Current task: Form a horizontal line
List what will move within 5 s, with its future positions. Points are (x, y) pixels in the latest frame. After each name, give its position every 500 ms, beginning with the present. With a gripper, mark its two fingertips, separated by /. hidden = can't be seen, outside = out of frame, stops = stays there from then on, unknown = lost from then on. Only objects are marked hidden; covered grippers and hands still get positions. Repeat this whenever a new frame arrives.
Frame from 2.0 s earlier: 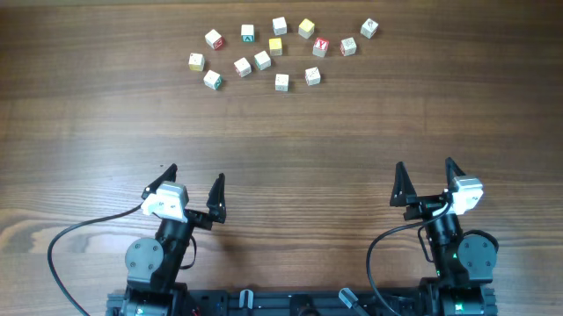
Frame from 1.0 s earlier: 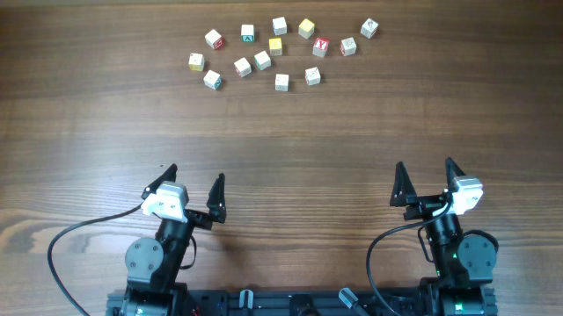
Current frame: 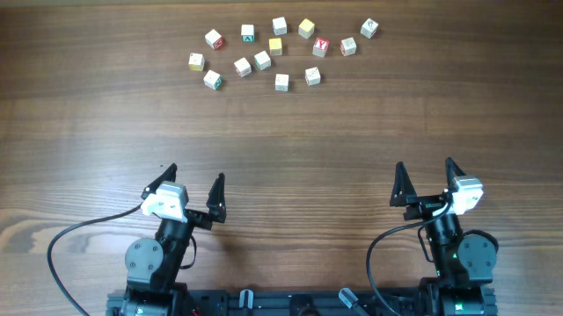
robot's left gripper: (176, 165)/(220, 174) (164, 147)/(213, 155) (167, 84)/(217, 83) (201, 69)/(243, 65) (222, 60)/(259, 46) (232, 66)/(261, 50) (231, 68)/(255, 54) (233, 67)/(247, 59) (235, 67)/(244, 62) (227, 66)/(237, 60) (213, 93)/(222, 89)

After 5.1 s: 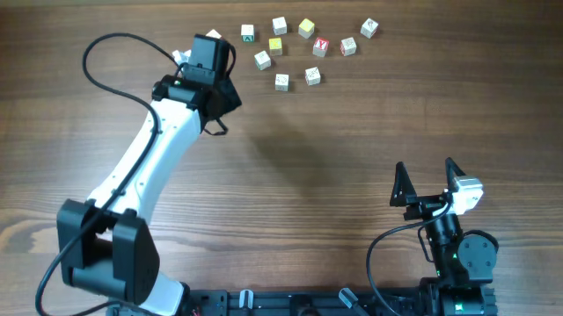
robot's left gripper: (213, 103)/(222, 99) (256, 117)/(267, 115) (298, 134)/(308, 134) (291, 128)/(300, 128) (285, 132)/(302, 131) (283, 132)/(304, 131) (287, 129)/(302, 129) (279, 126)/(310, 126) (223, 75)/(273, 67) (171, 83)/(220, 68) (163, 85)/(212, 68)
robot's right gripper: (400, 164)/(446, 159) (400, 164)/(446, 159) (400, 164)/(445, 159) (400, 164)/(446, 159) (400, 164)/(446, 159) (400, 164)/(446, 159) (400, 164)/(446, 159) (400, 164)/(446, 159) (400, 164)/(445, 159) (398, 163)/(426, 163) (388, 170)/(409, 160)

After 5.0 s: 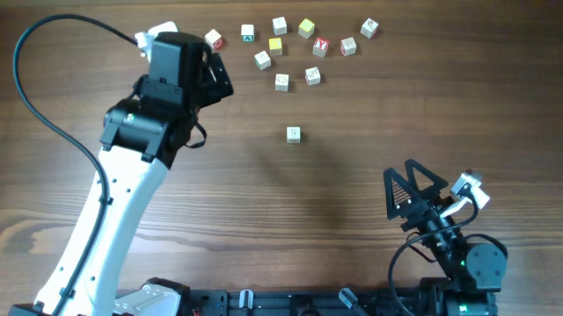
robot's left gripper: (163, 85)/(212, 68) (140, 90)/(183, 65) (137, 91)/(181, 66) (138, 99)/(182, 75) stops
robot's right gripper: (388, 170)/(409, 160) (383, 132)/(420, 117) (318, 98)/(361, 87) (312, 80)/(354, 69) (302, 75)/(332, 65) (304, 77)/(320, 72) (307, 77)/(316, 75) (321, 87)/(331, 85) (307, 131)/(316, 131) stops

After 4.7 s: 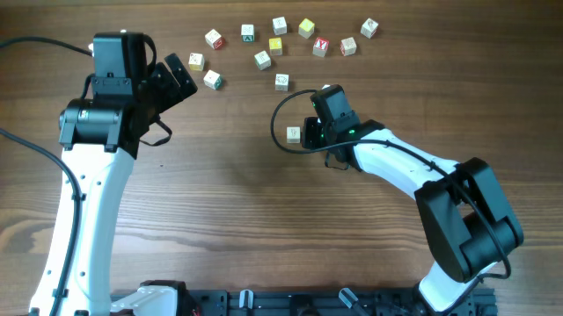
robot's right gripper: (307, 131)/(317, 131) (305, 133)/(320, 134) (301, 129)/(320, 130) (295, 118)/(323, 119) (291, 78)/(332, 77) (323, 41)/(364, 41) (319, 35)/(356, 34) (340, 39)/(373, 40) (335, 44)/(353, 43) (349, 59)/(358, 59) (355, 46)/(365, 47)

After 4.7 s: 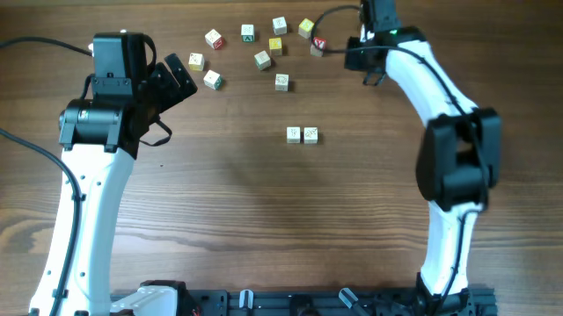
robot's right gripper: (354, 57)/(364, 58) (356, 53)/(367, 54) (341, 95)/(352, 96) (332, 131)/(341, 132) (326, 131)/(336, 131) (325, 134)/(338, 135) (321, 130)/(340, 131) (320, 117)/(342, 120) (353, 125)/(355, 126) (345, 140)/(345, 140) (336, 135)/(336, 135)

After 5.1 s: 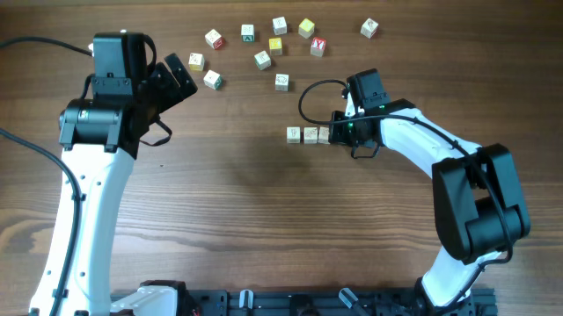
robot's left gripper: (138, 99)/(182, 75) (138, 99)/(182, 75) (138, 99)/(182, 75) (137, 91)/(181, 66) (163, 44)/(204, 23) (234, 50)/(271, 38) (245, 66)/(278, 56) (249, 63)/(270, 56) (248, 67)/(258, 64) (243, 93)/(250, 92) (260, 125)/(267, 125)
robot's right gripper: (334, 135)/(334, 135) (331, 131)/(332, 131) (332, 113)/(344, 114) (324, 80)/(363, 83) (336, 73)/(376, 80) (347, 78)/(386, 87) (346, 85)/(384, 94) (346, 88)/(384, 96) stops

